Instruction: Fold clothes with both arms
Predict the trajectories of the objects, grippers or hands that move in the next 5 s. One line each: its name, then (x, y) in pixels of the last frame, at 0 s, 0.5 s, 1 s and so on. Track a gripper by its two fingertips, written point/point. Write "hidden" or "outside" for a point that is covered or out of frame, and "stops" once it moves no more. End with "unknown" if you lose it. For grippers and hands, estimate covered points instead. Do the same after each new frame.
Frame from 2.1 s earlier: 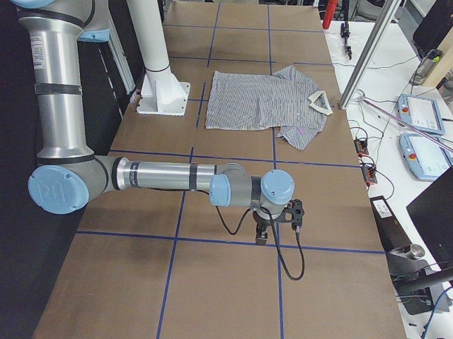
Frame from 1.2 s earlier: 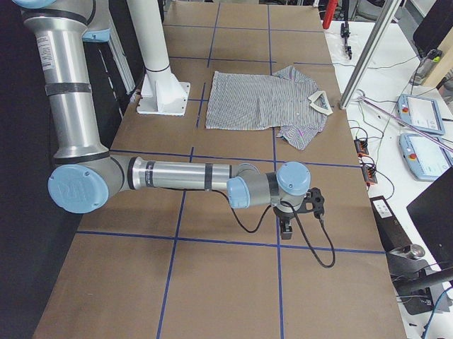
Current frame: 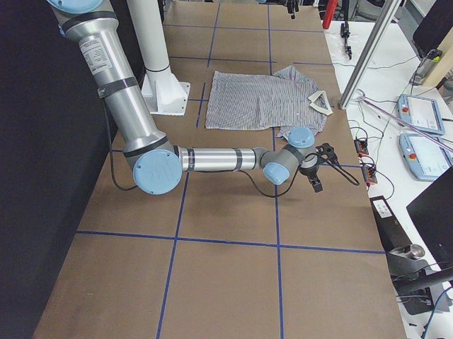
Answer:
robot's right gripper: (308, 173)/(317, 190) (308, 141)/(312, 157) (306, 137)/(311, 150) (303, 139)/(308, 152) (301, 142)/(304, 153) (300, 144)/(303, 155) (299, 146)/(301, 153) (301, 146)/(301, 146) (297, 127)/(297, 127) (293, 111)/(293, 111) (303, 104)/(303, 104)

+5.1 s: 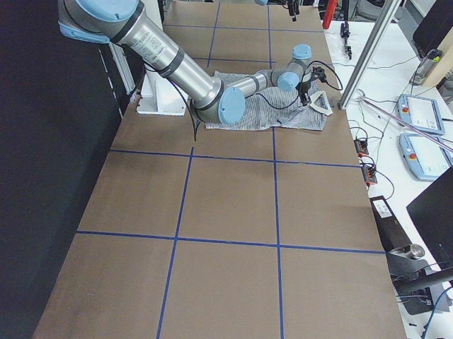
robot's left gripper: (297, 16)/(294, 22) (297, 18)/(294, 24) (294, 36)/(295, 42) (291, 53)/(295, 60) (290, 60)/(293, 67) (290, 64)/(293, 71) (292, 67)/(293, 70) (293, 68)/(293, 68) (299, 78)/(299, 78) (298, 86)/(299, 88) (293, 82)/(297, 88)
robot's right gripper: (303, 103)/(304, 105) (300, 98)/(305, 109) (291, 91)/(294, 103) (287, 98)/(289, 111) (286, 101)/(289, 114) stops

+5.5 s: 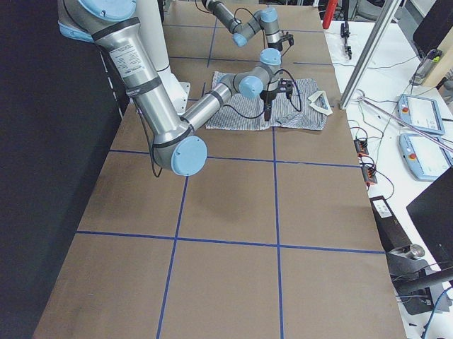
robot's left gripper: (279, 69)/(281, 75) (267, 53)/(267, 59) (265, 51)/(265, 57) (265, 52)/(264, 58) (265, 52)/(264, 58) (265, 53)/(264, 58) (265, 53)/(264, 58) (265, 53)/(265, 58) (262, 55)/(262, 61) (239, 66)/(242, 72) (224, 69)/(227, 76)
robot's right gripper: (267, 106)/(267, 120) (236, 107)/(233, 121) (219, 112)/(217, 125) (213, 118)/(211, 131) (210, 122)/(207, 133) (209, 123)/(207, 131) (210, 125)/(209, 129) (211, 125)/(210, 128) (211, 125)/(211, 126) (212, 123)/(212, 123) (213, 119)/(213, 119)

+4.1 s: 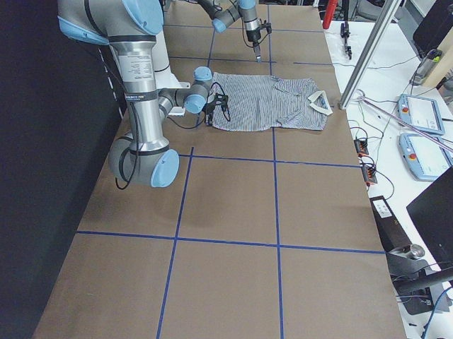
striped polo shirt: (265, 103) (266, 103) (266, 103) (266, 103) (266, 103) (266, 103) (266, 103) (266, 102) (261, 101) (253, 99) (246, 97)
robot's left gripper: (258, 58)/(259, 63) (234, 67)/(237, 74) (221, 70)/(224, 77) (218, 71)/(221, 78) (216, 72)/(219, 79) (215, 74)/(218, 79) (215, 75)/(215, 76) (214, 75)/(215, 75) (210, 72)/(210, 72) (192, 59)/(192, 60) (190, 56)/(191, 56)
robot's right gripper: (211, 125)/(211, 125) (212, 122)/(212, 122) (213, 118)/(213, 119) (214, 118)/(214, 119) (214, 118)/(214, 119) (214, 119)/(214, 119) (214, 119)/(214, 119) (214, 118)/(214, 118) (209, 113)/(209, 113) (195, 107)/(195, 107) (199, 104)/(198, 104)

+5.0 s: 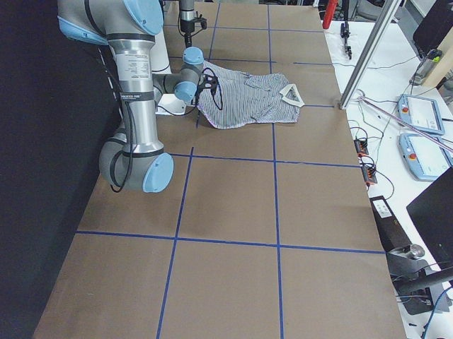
striped polo shirt: (246, 97) (253, 96) (261, 96) (264, 97) (267, 97) stops
robot's left gripper: (189, 56)/(189, 56) (213, 55)/(213, 56) (231, 54)/(232, 54) (259, 49)/(259, 49) (269, 56)/(270, 56) (273, 63)/(273, 63) (273, 64)/(273, 64) (277, 62)/(277, 63) (280, 62)/(280, 62) stops
robot's right gripper: (197, 104)/(197, 104) (227, 107)/(227, 108) (251, 111)/(251, 111) (267, 105)/(267, 105) (287, 110)/(287, 111) (296, 115)/(296, 116) (298, 117)/(298, 117) (297, 115)/(297, 116) (296, 115)/(296, 115) stops

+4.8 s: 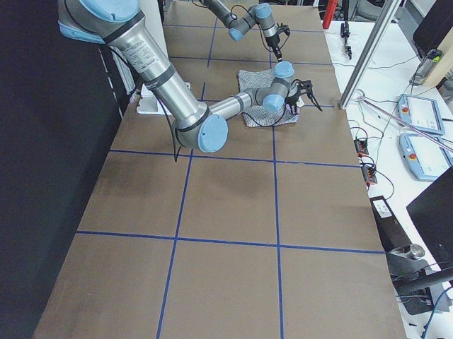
striped polo shirt: (270, 98) (270, 99) (270, 99) (270, 100) (270, 100) (269, 100) (269, 100) (263, 103) (251, 109) (240, 115) (233, 119)
robot's left gripper: (280, 63)/(280, 63) (278, 59)/(281, 65) (274, 57)/(277, 62) (273, 56)/(277, 61) (273, 56)/(277, 61) (273, 56)/(277, 61) (274, 56)/(277, 60) (274, 56)/(277, 60) (273, 56)/(277, 60) (271, 57)/(274, 61) (253, 65)/(258, 69)
robot's right gripper: (295, 112)/(295, 113) (294, 108)/(295, 117) (274, 109)/(274, 124) (257, 114)/(255, 127) (256, 116)/(254, 127) (253, 122)/(253, 124) (251, 123)/(251, 123) (242, 125)/(242, 125) (218, 124)/(218, 124) (200, 127)/(200, 128) (205, 116)/(203, 125)

